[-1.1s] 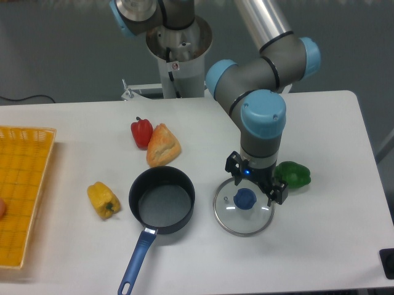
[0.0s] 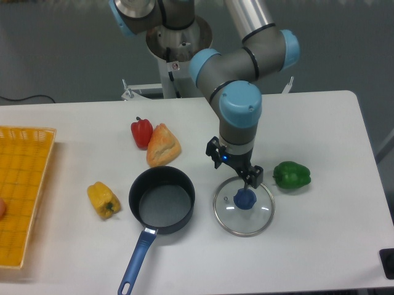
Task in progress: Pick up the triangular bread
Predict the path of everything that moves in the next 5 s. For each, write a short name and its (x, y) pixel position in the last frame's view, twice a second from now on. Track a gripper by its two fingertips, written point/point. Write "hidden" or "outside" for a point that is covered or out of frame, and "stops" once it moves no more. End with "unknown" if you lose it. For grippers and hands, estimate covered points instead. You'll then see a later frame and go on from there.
black robot gripper: (225, 166)/(243, 176) (193, 156)/(209, 168) (161, 148)/(178, 160) (152, 143)/(169, 154) (148, 144)/(166, 154) (145, 146)/(163, 156) stops

